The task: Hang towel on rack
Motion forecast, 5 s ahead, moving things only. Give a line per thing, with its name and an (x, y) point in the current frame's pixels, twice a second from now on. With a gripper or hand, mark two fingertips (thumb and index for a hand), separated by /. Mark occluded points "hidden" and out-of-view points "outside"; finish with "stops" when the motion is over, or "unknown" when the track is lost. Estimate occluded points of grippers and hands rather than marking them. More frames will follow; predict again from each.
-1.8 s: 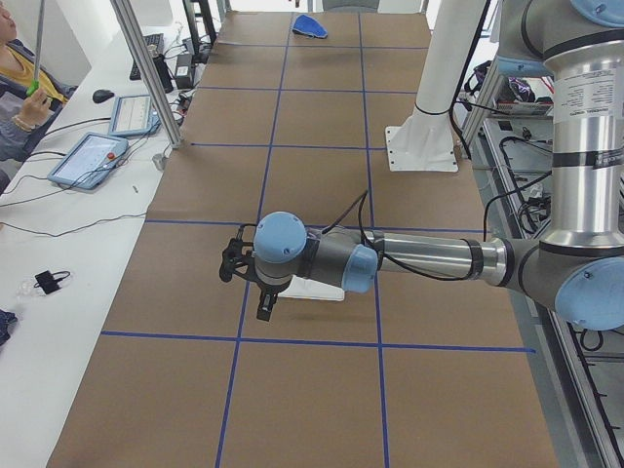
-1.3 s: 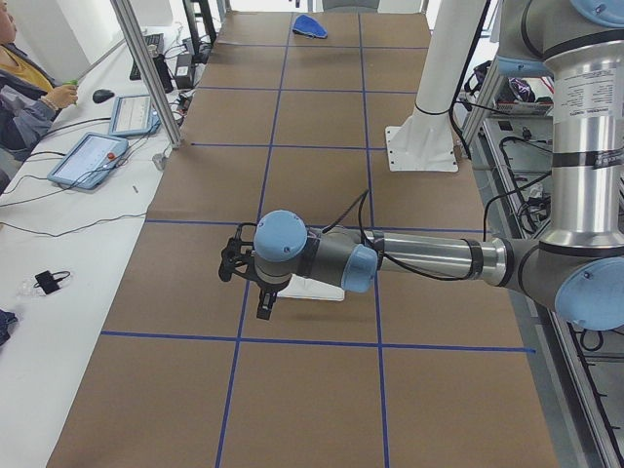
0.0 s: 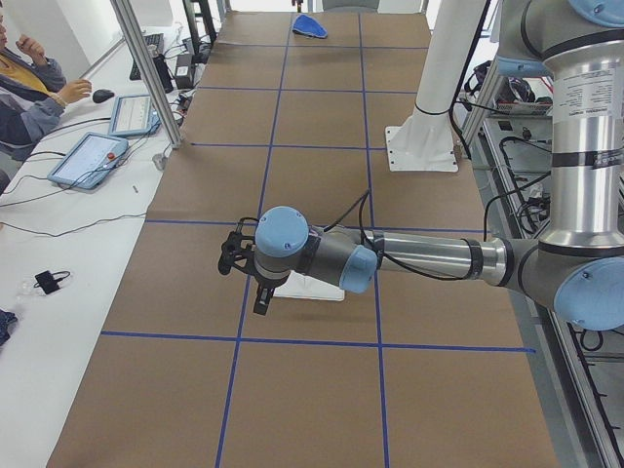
blue towel: (309, 27) (309, 27) (309, 27) (309, 27) (309, 27) (309, 27) (309, 27) (299, 23) (287, 23) (278, 31) (274, 46)
person's left hand: (21, 42)/(23, 36) (17, 38)/(14, 29) (17, 36)/(12, 27) (17, 35)/(11, 26) (22, 38)/(16, 29) (26, 40)/(22, 33) (26, 38)/(23, 32) (27, 40)/(26, 33) (27, 43)/(26, 38) (27, 47)/(22, 49) (31, 48)/(27, 48)
person's right hand: (84, 82)/(92, 87) (99, 86)/(111, 93) (101, 88)/(113, 94) (101, 89)/(113, 95) (101, 89)/(113, 95) (101, 90)/(113, 96) (101, 89)/(113, 96) (101, 88)/(113, 95) (101, 88)/(113, 95) (101, 88)/(113, 95) (103, 78)/(114, 84)
robot's left gripper: (261, 304)/(272, 270) (261, 300)/(273, 267) (261, 299)/(274, 267) (260, 305)/(273, 272) (260, 306)/(272, 273) (260, 306)/(272, 273) (260, 306)/(272, 273) (260, 305)/(273, 272) (261, 296)/(270, 262) (256, 258)/(257, 225) (251, 209)/(244, 180)
robot's right gripper: (300, 14)/(295, 8) (297, 23)/(292, 16) (300, 22)/(296, 15) (305, 19)/(302, 12) (310, 22)/(308, 14) (311, 23)/(309, 17) (311, 23)/(310, 20) (301, 16)/(301, 16) (284, 5)/(284, 5) (274, 12)/(274, 12) (272, 32)/(272, 32)

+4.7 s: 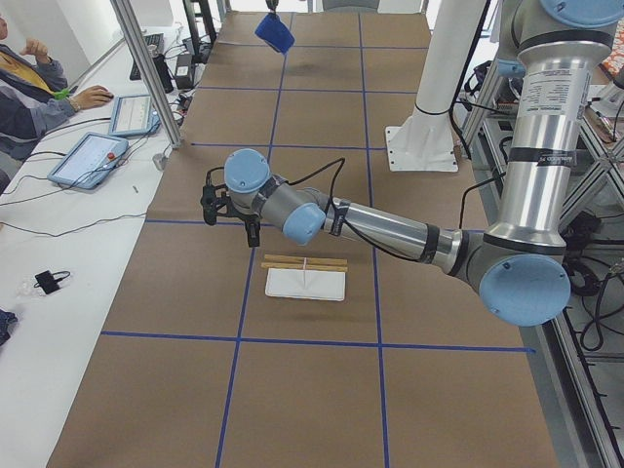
blue towel: (275, 33) (273, 52) (271, 70) (267, 78) (259, 75) (251, 71) (253, 73) (255, 75) (259, 74) (265, 71) (271, 68)
person's left hand: (26, 48)/(20, 52) (32, 47)/(29, 47) (39, 47)/(38, 42) (42, 46)/(44, 39) (44, 43)/(46, 37) (45, 40)/(48, 34) (44, 42)/(47, 36) (44, 44)/(45, 37) (43, 49)/(44, 42) (41, 55)/(42, 48) (40, 61)/(41, 54)
person's right hand: (101, 88)/(113, 95) (104, 73)/(115, 79) (106, 59)/(116, 63) (115, 49)/(125, 53) (133, 46)/(142, 48) (150, 43)/(159, 44) (131, 60)/(141, 62) (110, 78)/(121, 81) outside outside outside
robot's left gripper: (254, 242)/(252, 210) (251, 197)/(242, 169) (251, 175)/(237, 150) (271, 131)/(249, 115) (280, 115)/(256, 104) (278, 103)/(254, 94) (278, 96)/(253, 87) (276, 95)/(251, 86) (275, 95)/(252, 86) (264, 91)/(261, 89) (262, 89)/(262, 89)
robot's right gripper: (274, 18)/(274, 18) (271, 39)/(271, 39) (271, 58)/(271, 58) (261, 63)/(261, 63) (247, 57)/(247, 57) (244, 55)/(245, 55) (247, 59)/(248, 59) (251, 59)/(252, 59) (255, 56)/(255, 56) (266, 50)/(266, 50) (268, 48)/(268, 49)

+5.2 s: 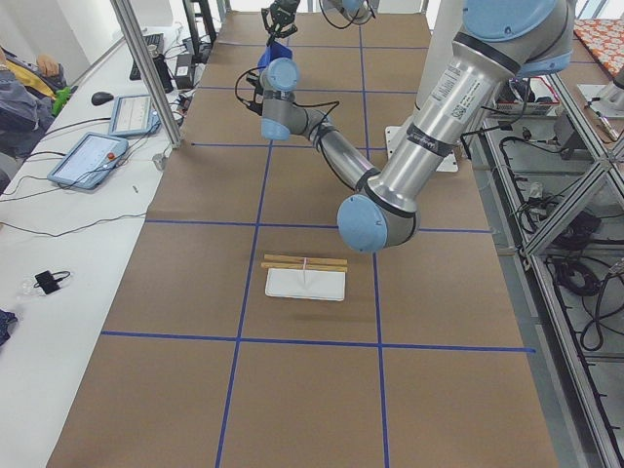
blue towel: (274, 67) (272, 97) (273, 139) (283, 207) (294, 217) (299, 239) (302, 265) (302, 269) stops
person's left hand: (39, 63)/(40, 57) (37, 65)/(38, 58) (39, 68)/(40, 61) (48, 77)/(52, 71) (58, 83)/(64, 80) (61, 85)/(69, 87) (62, 86)/(71, 93) outside outside outside outside
robot's left gripper: (262, 89)/(262, 89) (264, 92)/(263, 92) (267, 121)/(267, 120) (275, 177)/(275, 176) (282, 198)/(282, 198) (291, 243)/(291, 242) (291, 282)/(291, 281) (292, 299)/(292, 298) (292, 312)/(290, 295) (289, 329)/(289, 294) (267, 333)/(273, 298)
robot's right gripper: (268, 48)/(269, 48) (261, 42)/(275, 49) (255, 35)/(278, 46) (258, 40)/(279, 48) (259, 42)/(279, 49) (259, 43)/(279, 48) (259, 43)/(278, 46) (260, 42)/(277, 44) (262, 44)/(279, 43) (268, 41)/(282, 38) (283, 32)/(290, 22)

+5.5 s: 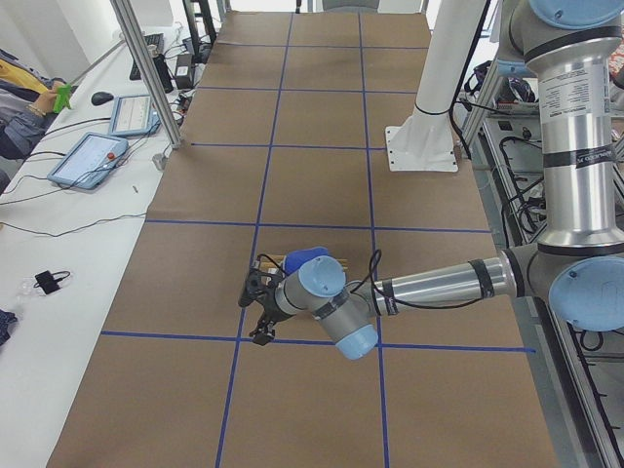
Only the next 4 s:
robot's left gripper: (252, 334)/(261, 302) (250, 318)/(260, 286) (267, 315)/(279, 283) (282, 325)/(290, 292) (283, 326)/(292, 293) (283, 329)/(293, 297) (283, 327)/(293, 294) stops
robot's right gripper: (298, 14)/(298, 4) (311, 11)/(307, 2) (313, 12)/(309, 4) (314, 13)/(310, 7) (314, 14)/(310, 7) (311, 15)/(307, 8) (307, 16)/(303, 9) stops

